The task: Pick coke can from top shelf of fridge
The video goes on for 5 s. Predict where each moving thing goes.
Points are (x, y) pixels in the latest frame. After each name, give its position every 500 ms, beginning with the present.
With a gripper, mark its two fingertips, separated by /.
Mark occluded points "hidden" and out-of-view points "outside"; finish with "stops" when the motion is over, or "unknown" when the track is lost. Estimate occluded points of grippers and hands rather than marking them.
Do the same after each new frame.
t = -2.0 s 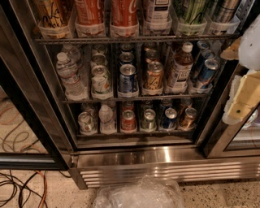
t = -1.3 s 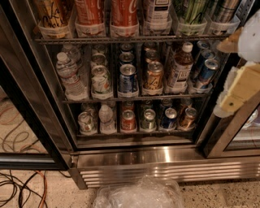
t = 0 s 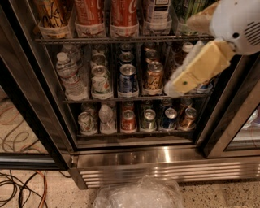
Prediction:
robot gripper: (167, 91)/(188, 22) (119, 81)/(153, 17) (94, 74)/(133, 12) (73, 73)/(119, 15) (47, 79)/(106, 30) (21, 85)/(92, 46) (3, 78)/(83, 45) (3, 77)/(83, 45) (3, 77)/(83, 45) (3, 77)/(83, 45) (16, 74)/(100, 43)

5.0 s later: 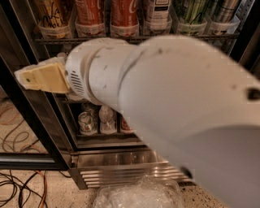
robot gripper: (16, 74)/(100, 43) (21, 64)/(110, 38) (20, 63)/(110, 38) (33, 61)/(122, 35) (41, 62)/(129, 37) (45, 64)/(132, 40) (50, 67)/(136, 43) (54, 63)/(140, 39) (57, 60)/(140, 35) (58, 58)/(139, 32) (59, 55)/(138, 28)

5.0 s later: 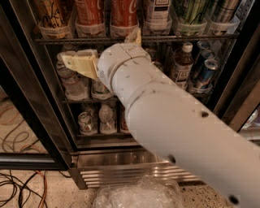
robot gripper: (59, 55)/(138, 28) (48, 47)/(121, 16) (37, 38)/(105, 4) (33, 48)/(104, 3) (15, 48)/(95, 4) (16, 47)/(96, 5) (13, 43)/(96, 11) (15, 35)/(100, 14) (15, 28)/(103, 13) (20, 27)/(103, 14) (37, 26)/(104, 17)

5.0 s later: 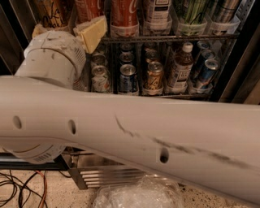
robot gripper: (37, 26)/(104, 17) (45, 20)/(106, 13) (53, 15)/(109, 8) (59, 11)/(110, 5) (64, 10)/(110, 6) (67, 9)/(110, 7) (68, 8)/(110, 7) (70, 8)/(110, 6) (71, 6)/(109, 5) (73, 5)/(107, 4) (74, 5)/(104, 4)

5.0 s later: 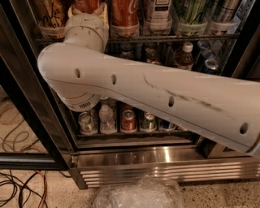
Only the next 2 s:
red coke can: (89, 14) (87, 6) (84, 8) (81, 14) (77, 21)
robot gripper: (74, 5)/(104, 4) (71, 1)/(104, 1) (67, 6)/(103, 6) (62, 15)/(100, 16) (56, 24)/(98, 25)

